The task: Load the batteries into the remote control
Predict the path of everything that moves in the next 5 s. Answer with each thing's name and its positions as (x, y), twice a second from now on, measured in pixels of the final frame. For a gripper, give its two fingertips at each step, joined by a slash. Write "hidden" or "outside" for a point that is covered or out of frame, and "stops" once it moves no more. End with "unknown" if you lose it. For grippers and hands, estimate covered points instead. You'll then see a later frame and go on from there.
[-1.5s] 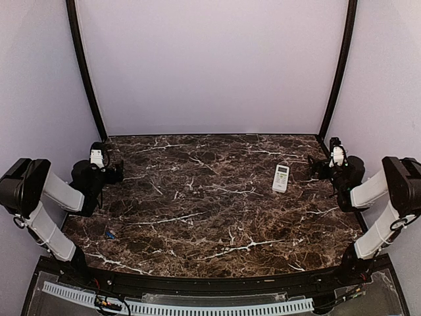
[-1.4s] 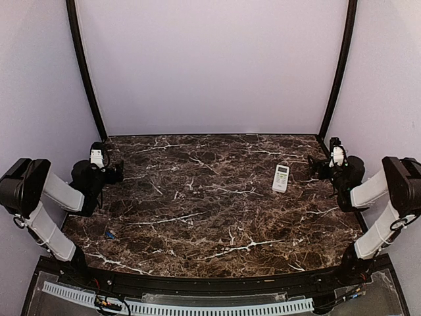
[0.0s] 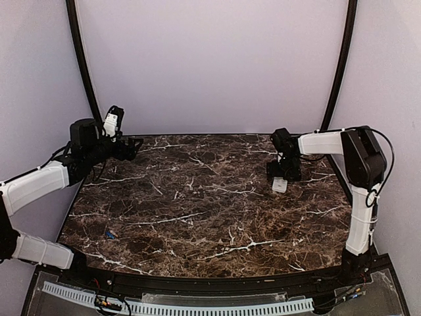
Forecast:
white remote control: (281, 178) (250, 189) (219, 200) (192, 213) (189, 216) (189, 214) (187, 184) (186, 187) (184, 190) (180, 182) (176, 184)
white battery cover: hidden hidden hidden hidden hidden hidden (206, 175) (203, 176) (202, 180) (198, 174) (194, 176)
robot's left gripper: (123, 134)/(143, 141) (126, 134)/(144, 143) (160, 154)/(167, 183) (179, 189)/(175, 218) (177, 197)/(174, 213) (173, 210)/(173, 213) (175, 190)/(175, 194) (174, 193)/(174, 197) (172, 187)/(173, 206) (168, 175)/(174, 207) (166, 170)/(177, 201)
robot's right gripper: (270, 179)/(291, 180) (266, 183)/(277, 183) (226, 198)/(235, 197) (186, 215)/(194, 211) (181, 219)/(189, 215) (180, 213)/(187, 210) (195, 178)/(202, 159) (197, 184)/(199, 176) (196, 189)/(197, 185) (190, 177)/(192, 177) (185, 181)/(187, 182)

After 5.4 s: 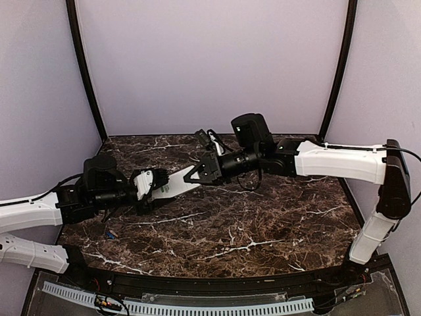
white remote control: (176, 184) (176, 191) (177, 195) (177, 194) (177, 194) (178, 195) (178, 196) (177, 197) stops
white battery cover: (194, 176) (195, 186) (195, 188) (195, 188) (195, 189) (195, 190) stops
robot's left gripper: (169, 179)/(175, 197) (169, 187)/(174, 205) (170, 191)/(175, 209) (169, 190)/(174, 208) (170, 191)/(174, 209) (170, 192)/(175, 210) (171, 192)/(175, 210) (170, 193)/(174, 211) stops
robot's right gripper: (186, 180)/(187, 180) (189, 183)/(196, 184) (187, 195)/(196, 195) (192, 194)/(198, 194) (200, 189)/(207, 188) (200, 186)/(205, 187) (198, 188)/(203, 189) (199, 193)/(202, 193) (197, 193)/(198, 194) (195, 196)/(196, 197) (193, 196)/(194, 196)

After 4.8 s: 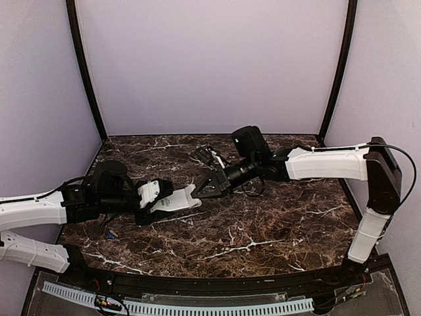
white remote control: (176, 199) (175, 199) (175, 200) (174, 200) (174, 200) (174, 200) (174, 199) (184, 206) (197, 216) (208, 225) (209, 228)
white battery cover: (193, 194) (196, 189) hidden (276, 205) (286, 202) (295, 199) (295, 199) hidden hidden hidden (295, 199)
robot's left gripper: (170, 195)/(173, 213) (169, 195)/(173, 213) (168, 196)/(172, 214) (167, 196)/(172, 213) (167, 196)/(172, 213) (168, 197)/(172, 214) (169, 196)/(172, 213) (168, 193)/(171, 211) (155, 176)/(170, 194) (108, 200)/(126, 193) (92, 219)/(107, 205)
robot's right gripper: (193, 196)/(194, 196) (195, 194)/(195, 194) (221, 172)/(222, 172) (264, 211)/(265, 210) (260, 216)/(265, 213) (226, 179)/(236, 176) (191, 204)/(196, 203) (189, 200)/(190, 200) (212, 215)/(214, 215) (220, 224)/(227, 226) (225, 220)/(239, 222)

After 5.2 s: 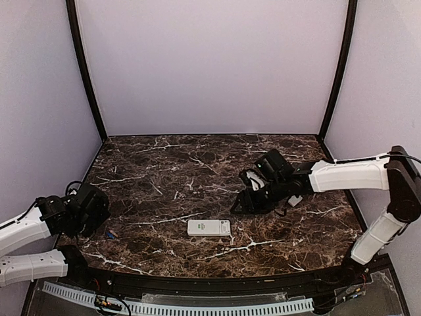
robot's left gripper: (93, 222)/(105, 210) (98, 230)/(106, 222) (101, 234)/(107, 228) (101, 236)/(107, 231) (105, 235)/(110, 230) (106, 236)/(110, 233) (106, 236)/(110, 233) (106, 237)/(111, 233) (109, 241)/(114, 237) stops
robot's right gripper: (232, 212)/(245, 212) (240, 215)/(253, 214) (239, 221)/(251, 219) (239, 222)/(251, 220) (239, 222)/(251, 220) (239, 223)/(251, 222) (240, 226)/(251, 223) (240, 226)/(251, 223) (241, 226)/(252, 222) stops

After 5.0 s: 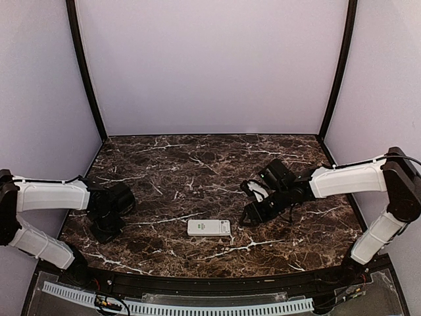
blue battery: hidden hidden hidden (214, 155) (217, 151) (217, 152) (220, 161) (236, 188) (252, 215) (254, 224) (252, 227)
robot's left gripper: (111, 239)/(112, 237) (106, 224)/(107, 223) (165, 173)/(167, 174) (213, 161)/(214, 162) (216, 158)/(218, 160) (216, 158)/(218, 159) (206, 156)/(224, 172) (178, 173)/(200, 194) (185, 203)/(200, 228) (194, 217)/(200, 244) (198, 218)/(203, 241)
robot's right gripper: (241, 223)/(252, 219) (239, 221)/(250, 216) (239, 170)/(246, 165) (236, 143)/(239, 140) (218, 151)/(222, 148) (214, 148)/(216, 147) (217, 151)/(218, 150) (237, 165)/(238, 165) (254, 211)/(256, 211) (252, 221)/(254, 221) (250, 226)/(252, 226)

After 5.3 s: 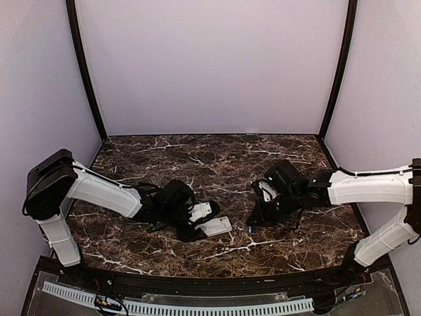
white remote control: (212, 228) (222, 245) stops
blue battery: (250, 228) (254, 226) (245, 232) (236, 235) (236, 239) (237, 243) hidden hidden hidden hidden hidden
robot's left gripper: (202, 224)/(206, 237) (213, 243)/(216, 257) (212, 245)/(215, 265) (206, 246)/(210, 268) (205, 245)/(210, 263) stops
robot's right gripper: (248, 224)/(249, 224) (253, 220)/(254, 221) (241, 227)/(243, 227) (232, 230)/(234, 229) (232, 234)/(233, 233) (233, 238)/(234, 237) (234, 237)/(235, 236) (234, 235)/(236, 234) (234, 237)/(236, 236) (236, 238)/(238, 236) (236, 239)/(241, 236)

